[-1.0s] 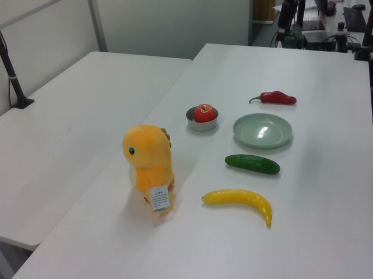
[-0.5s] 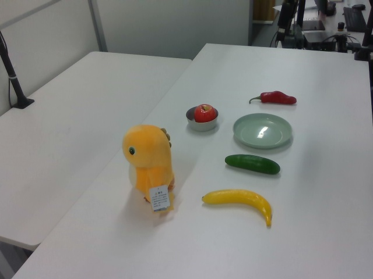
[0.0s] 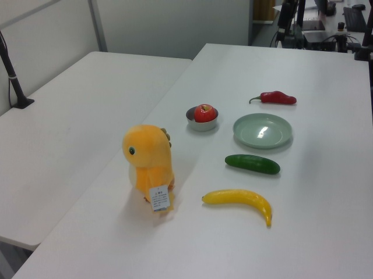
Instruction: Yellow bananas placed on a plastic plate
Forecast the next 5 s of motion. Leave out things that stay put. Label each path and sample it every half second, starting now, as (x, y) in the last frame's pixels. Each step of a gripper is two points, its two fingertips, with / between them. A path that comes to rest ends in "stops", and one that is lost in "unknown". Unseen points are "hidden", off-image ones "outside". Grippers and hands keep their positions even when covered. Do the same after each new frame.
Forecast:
gripper: (286, 31)/(280, 40) (286, 34)/(281, 43) (292, 46)/(290, 56) (292, 58)/(292, 67) (295, 71)/(292, 82) (290, 91)/(285, 105) (272, 127)/(266, 143) (258, 163)/(251, 183) (253, 182)/(245, 204) (250, 191)/(245, 205) (248, 194)/(245, 201)

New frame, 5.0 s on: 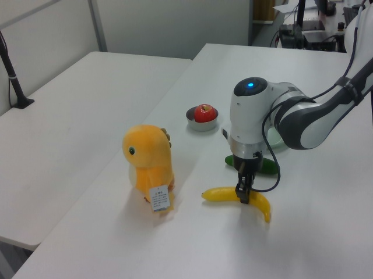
yellow banana: (240, 196) (235, 165) (238, 121) (250, 92) (260, 106) (261, 119) (262, 124) stops
gripper: (247, 194)/(245, 201) (244, 165)/(240, 171) (247, 121)/(243, 127) (259, 91)/(256, 96) (271, 109)/(268, 114) (269, 119)/(267, 124) (270, 119)/(267, 125) (273, 111)/(265, 125) (274, 97)/(266, 112) (285, 58)/(274, 69) (300, 28)/(287, 35)

